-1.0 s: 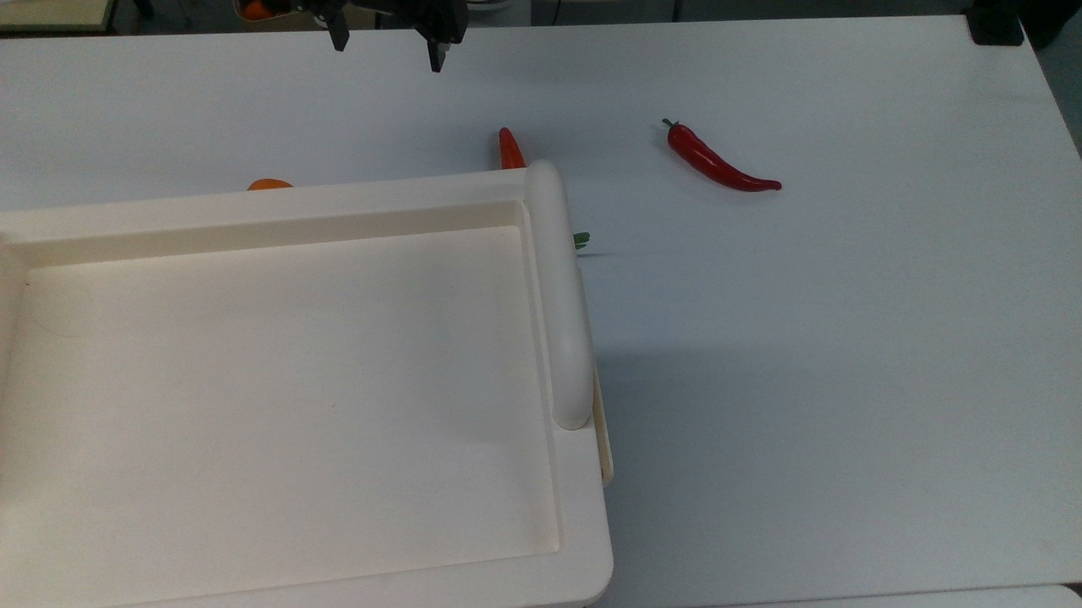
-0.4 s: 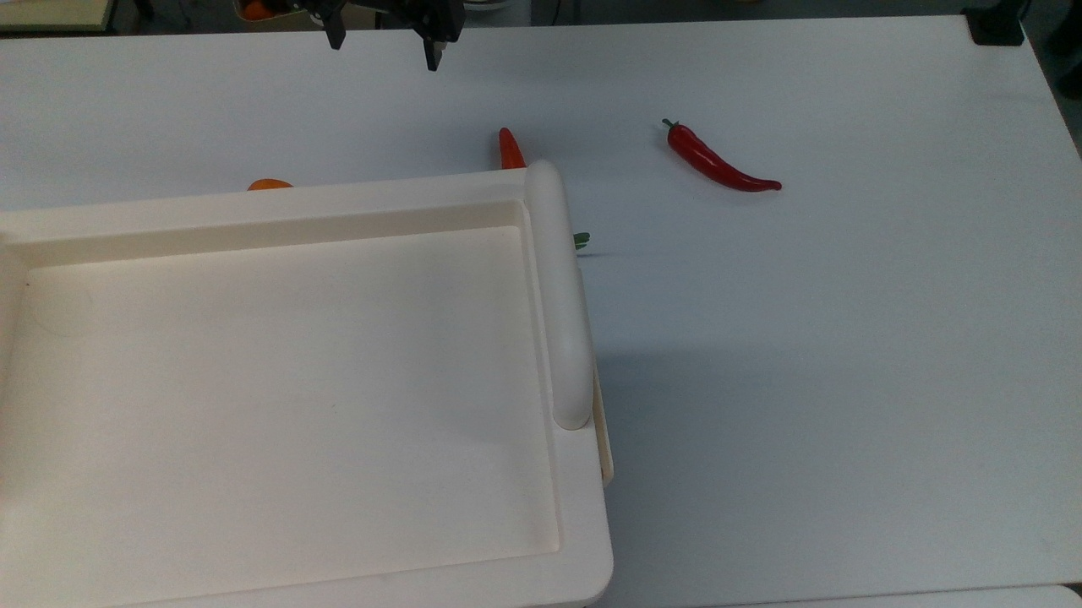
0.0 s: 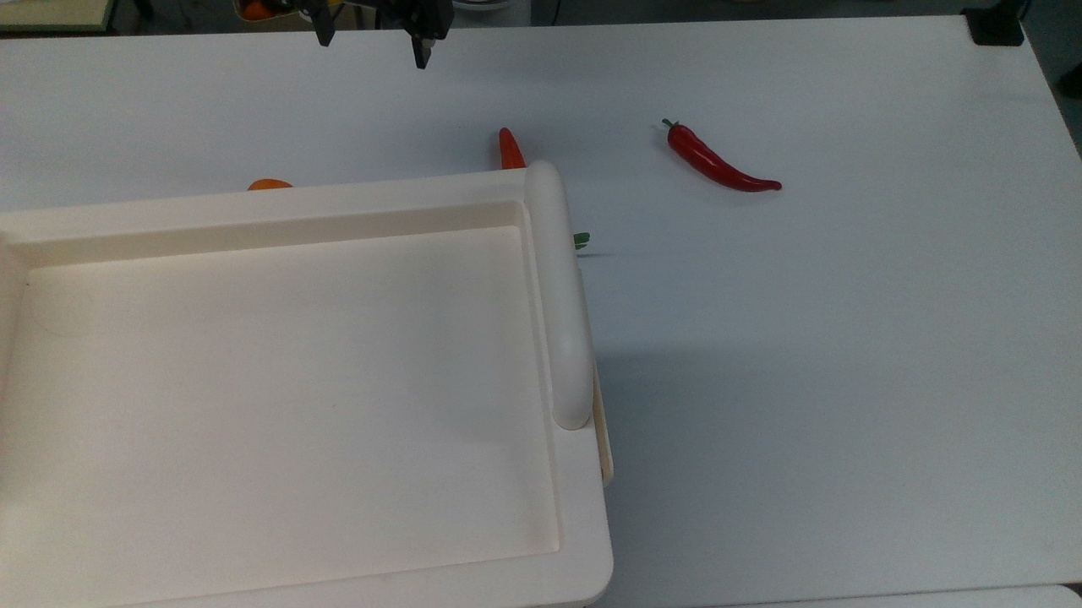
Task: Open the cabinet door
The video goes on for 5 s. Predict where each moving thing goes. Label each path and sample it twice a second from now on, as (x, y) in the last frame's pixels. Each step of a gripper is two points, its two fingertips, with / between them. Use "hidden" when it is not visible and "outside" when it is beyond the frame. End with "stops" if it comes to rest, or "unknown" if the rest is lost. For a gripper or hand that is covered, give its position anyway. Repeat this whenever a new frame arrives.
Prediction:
gripper: (336, 45)/(423, 65) (332, 44)/(420, 64) (330, 45)/(419, 61) (349, 112)/(444, 115) (364, 194)/(473, 193) (404, 248)/(488, 247) (446, 260)/(485, 259) (465, 260)/(482, 260) (463, 252)/(480, 251) (439, 187)/(455, 186) (285, 79)/(335, 83)

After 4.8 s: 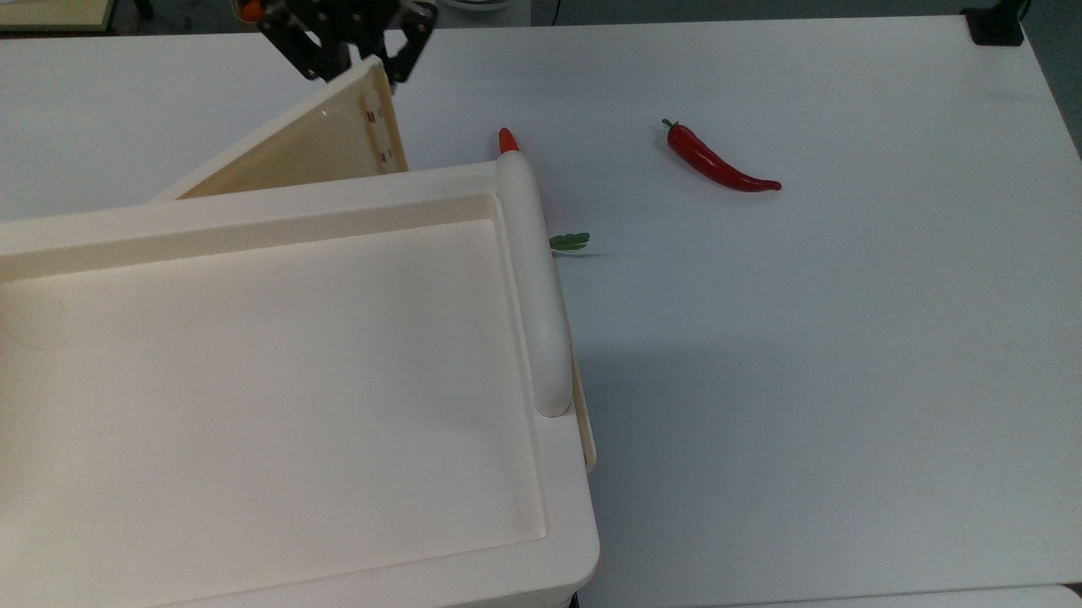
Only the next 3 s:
cream cabinet door: (274, 196) (207, 162) (160, 145) (133, 139) (122, 139) stops
gripper: (361, 122)/(385, 123) (234, 20)/(319, 32) outside outside outside outside outside/(319, 0)

